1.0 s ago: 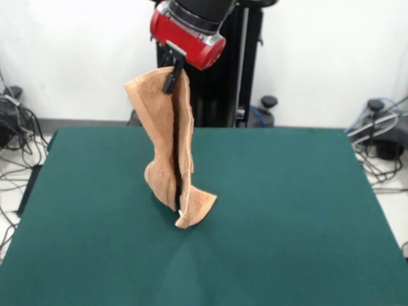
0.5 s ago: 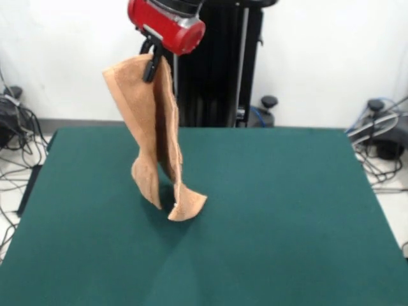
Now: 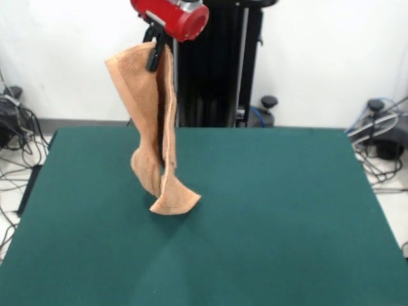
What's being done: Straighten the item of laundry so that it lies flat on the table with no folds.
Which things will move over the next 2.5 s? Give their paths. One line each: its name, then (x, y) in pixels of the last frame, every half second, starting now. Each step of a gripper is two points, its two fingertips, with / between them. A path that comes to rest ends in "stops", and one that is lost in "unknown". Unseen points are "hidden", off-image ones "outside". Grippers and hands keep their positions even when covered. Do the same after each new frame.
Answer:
orange towel: (155, 126) (197, 124) (251, 125) (265, 124) (226, 137) (175, 154)
gripper: (148, 67)/(148, 67) (192, 68)/(192, 68) (249, 71)/(249, 71) (273, 69)/(273, 69) (220, 77)/(220, 77) (119, 98)/(119, 98)

